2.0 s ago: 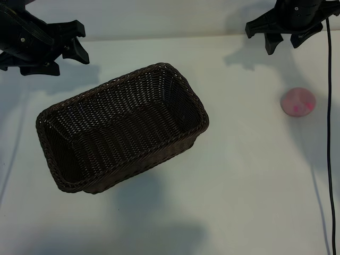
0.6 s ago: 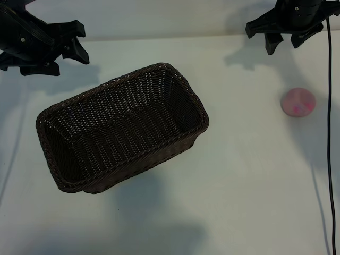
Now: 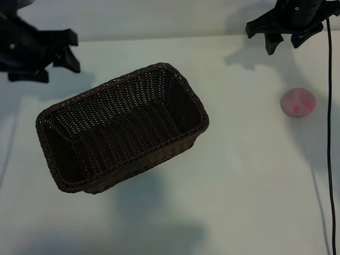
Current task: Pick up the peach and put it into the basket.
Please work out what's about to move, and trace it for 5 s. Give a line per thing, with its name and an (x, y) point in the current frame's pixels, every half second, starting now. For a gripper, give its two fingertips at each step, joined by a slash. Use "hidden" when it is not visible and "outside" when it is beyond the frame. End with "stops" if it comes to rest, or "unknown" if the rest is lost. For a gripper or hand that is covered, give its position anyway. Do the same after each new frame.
dark brown wicker basket: (123, 127) (123, 127) (123, 127) (123, 127) (123, 127) (129, 126) (152, 116) (143, 91) (161, 89) (166, 97) (169, 100)
robot's left gripper: (50, 79)/(75, 70) (37, 143)/(63, 131) (42, 157)/(67, 143) (48, 162)/(72, 149) (57, 158)/(67, 152) (67, 152)/(71, 150) (91, 135)/(94, 133) (75, 94)/(79, 93) (104, 88)/(107, 87) (111, 97)/(115, 96) (108, 100)/(122, 97)

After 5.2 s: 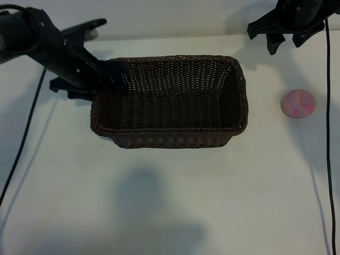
pink peach: (298, 103) (298, 103) (298, 103) (298, 103) (298, 103) (296, 102) (300, 91) (299, 72) (264, 56) (214, 70) (211, 90)
robot's left gripper: (101, 96)/(125, 90) (72, 77)/(99, 72) (53, 78)/(79, 75) (55, 78)/(81, 75) (55, 78)/(81, 75) (55, 75)/(81, 71) stops
robot's right gripper: (271, 51)/(294, 44) (271, 51)/(294, 44) (272, 50)/(294, 44) (276, 40)/(301, 35) (293, 95)/(316, 91) (292, 101)/(313, 100) (298, 100)/(300, 100) (315, 57)/(317, 57) (267, 52)/(269, 52) (215, 55)/(217, 54) (208, 100)/(210, 100)

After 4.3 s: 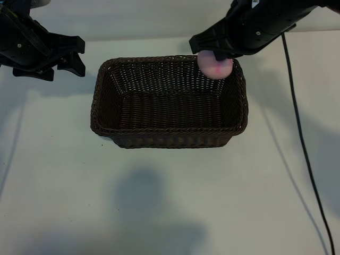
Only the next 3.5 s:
pink peach: (215, 63) (212, 83) (209, 103) (211, 112) stops
robot's right gripper: (219, 55)/(221, 54) (209, 85)/(210, 84) (200, 104)/(214, 100) (193, 86)/(216, 80) (210, 70)/(233, 61) (232, 45)/(257, 39) (233, 45)/(258, 39) (236, 51)/(261, 44)

